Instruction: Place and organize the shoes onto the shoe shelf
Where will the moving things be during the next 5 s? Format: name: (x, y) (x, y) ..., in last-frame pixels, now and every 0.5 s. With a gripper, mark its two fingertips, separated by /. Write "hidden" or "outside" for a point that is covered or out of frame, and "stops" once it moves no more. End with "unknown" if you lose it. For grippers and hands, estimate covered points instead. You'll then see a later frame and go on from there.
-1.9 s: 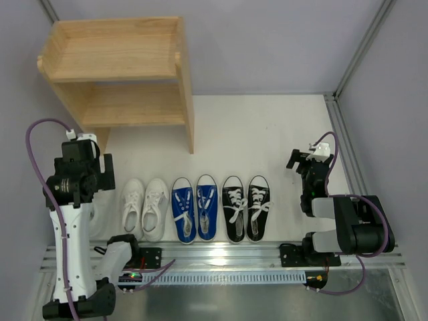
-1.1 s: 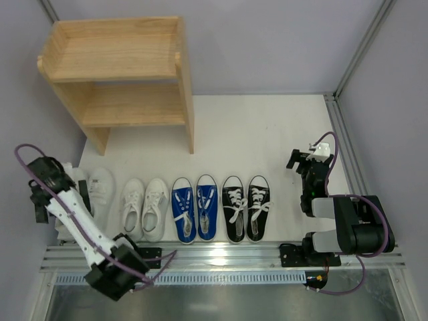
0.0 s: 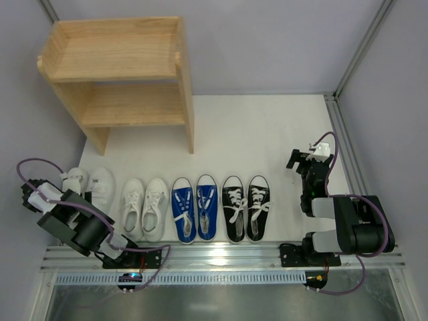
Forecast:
large white sneaker: (72, 202) (68, 189) (52, 162) (11, 111) hidden hidden (60, 47) (69, 41) (55, 37) (45, 33) (44, 32)
large white sneaker: (99, 202) (96, 189) (85, 164) (49, 98) (25, 57) (37, 43) (99, 52) (107, 44) (96, 39) (88, 36) (87, 35)
robot's left gripper: (76, 223)/(94, 221) (84, 222)/(86, 222) (71, 198)/(74, 198) (53, 133)/(57, 132) (10, 66)/(11, 63) (34, 61)/(37, 61) (100, 95)/(103, 95) (100, 81)/(103, 80) (79, 74)/(84, 74) (78, 76)/(82, 76) (77, 73)/(81, 73)

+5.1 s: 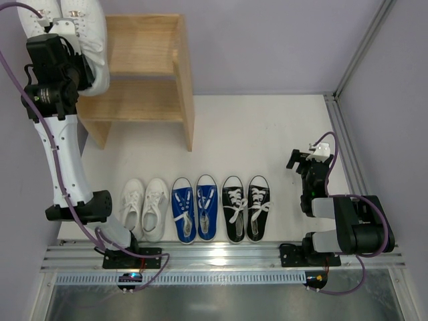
wooden shoe shelf: (125, 75) (125, 75) (125, 75) (125, 75) (125, 75) (125, 75) (121, 73) (121, 73) (127, 74) (134, 76) (134, 76)
large white sneaker: (44, 32) (43, 28) (61, 67) (71, 126) (84, 138) (98, 138) (79, 114) (91, 107) (120, 108) (137, 112) (110, 110)
large white sneaker: (86, 35) (86, 31) (100, 68) (109, 127) (119, 142) (127, 142) (108, 116) (118, 110) (145, 112) (162, 116) (137, 113)
robot's left gripper: (77, 74)/(81, 73) (76, 69)/(80, 69) (88, 101)/(92, 101) (92, 159)/(96, 159) (101, 170)/(105, 170) (108, 165)/(111, 165) (94, 139)/(97, 138) (100, 128)/(103, 127) (144, 138)/(147, 139) (153, 136)/(156, 137) (114, 131)/(117, 132)

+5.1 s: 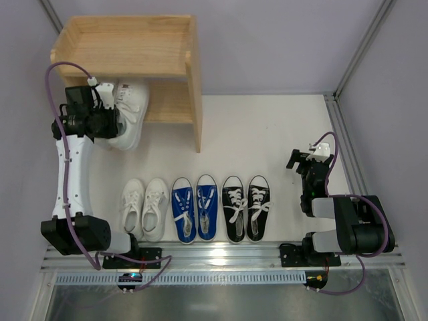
large white sneaker: (102, 109) (98, 103) (100, 94) (104, 94) stops
large white sneaker: (130, 112) (125, 106) (125, 97) (129, 95) (132, 98) stops
robot's left gripper: (113, 131)/(116, 131) (109, 122)/(112, 122) (111, 114)/(114, 114) (106, 103)/(118, 103) (90, 91)/(116, 92) (136, 105)/(136, 105) (160, 116)/(160, 116) (158, 108)/(158, 108) (157, 110)/(157, 110) (160, 132)/(166, 131) (149, 143)/(167, 136)

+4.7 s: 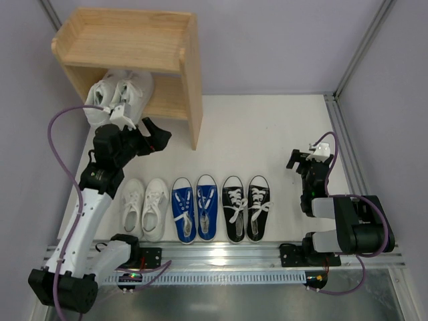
wooden shoe shelf: (134, 70) (134, 70) (134, 70) (134, 70) (134, 70) (134, 70) (134, 70) (137, 66) (142, 64) (145, 62) (145, 62)
large white sneaker: (104, 97) (104, 97) (104, 97) (104, 97) (104, 97) (104, 97) (104, 97) (110, 98) (118, 98) (121, 97) (122, 97)
large white sneaker: (132, 98) (132, 98) (132, 98) (132, 98) (132, 98) (132, 98) (132, 98) (137, 96) (146, 96) stops
robot's left gripper: (149, 138)/(169, 133) (156, 153)/(172, 144) (175, 147)/(190, 140) (167, 141)/(178, 138) (165, 136)/(165, 136) (150, 144)/(150, 144) (147, 151)/(147, 151) (157, 138)/(157, 138) (163, 110)/(163, 110) (180, 107)/(180, 107) (176, 91)/(176, 91)
robot's right gripper: (294, 152)/(316, 155) (294, 152)/(316, 155) (294, 152)/(316, 155) (291, 153)/(313, 155) (279, 127)/(280, 127) (198, 132)/(198, 132) (171, 109)/(172, 109) (191, 100)/(191, 100) (207, 98)/(207, 98) (208, 107)/(208, 107) (203, 109)/(204, 109)

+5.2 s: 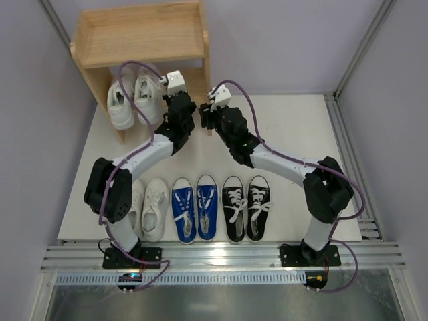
wooden shoe shelf: (145, 62) (145, 62) (150, 63) (157, 66) (155, 67) (135, 68) (107, 70) (115, 71) (143, 75) (161, 76) (161, 76)
large white sneaker: (122, 97) (122, 97) (126, 100) (131, 103) (127, 100) (105, 99) (72, 99) (82, 102) (114, 109) (134, 112) (134, 112)
large white sneaker: (148, 94) (148, 94) (153, 96) (155, 99) (149, 97) (127, 97) (97, 98) (107, 100) (139, 107) (158, 108) (158, 108)
robot's left gripper: (175, 93)/(175, 93) (168, 93)/(168, 93) (167, 93)/(167, 93) (177, 83)/(177, 83) (165, 85)/(165, 85) (152, 85)/(152, 85) (137, 99)/(137, 99) (148, 98)/(148, 98) (205, 103)/(205, 103) (196, 108)/(200, 107) (146, 153)/(170, 147)
robot's right gripper: (199, 110)/(210, 105) (194, 85)/(212, 80) (207, 69)/(210, 68) (216, 77)/(220, 76) (212, 81)/(217, 80) (218, 97)/(221, 96) (232, 104)/(233, 104) (235, 111)/(235, 111) (237, 113)/(238, 113) (245, 116)/(245, 116) (222, 152)/(238, 145)

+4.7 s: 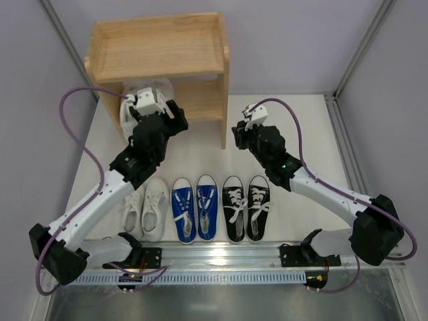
small white sneaker: (132, 209) (132, 209) (132, 209) (132, 209) (132, 209) (132, 209) (135, 212) (148, 212) (175, 197) (193, 186) (203, 181)
small white sneaker: (155, 209) (155, 209) (155, 209) (155, 209) (155, 209) (155, 209) (158, 209) (170, 207) (199, 194) (216, 186) (225, 182)
robot's left gripper: (162, 116)/(182, 110) (139, 180)/(162, 173) (135, 209)/(159, 201) (131, 215)/(156, 207) (130, 216)/(156, 209) (130, 227)/(154, 216) (147, 224)/(147, 224) (157, 211)/(158, 211) (185, 207)/(185, 207) (215, 176)/(215, 176) (211, 191)/(216, 191)
robot's right gripper: (233, 128)/(238, 126) (216, 166)/(235, 156) (217, 188)/(236, 179) (219, 200)/(237, 190) (222, 201)/(239, 192) (224, 205)/(241, 195) (228, 208)/(244, 198) (226, 201)/(243, 192) (228, 182)/(248, 174) (250, 175)/(272, 170) (260, 180)/(282, 177)

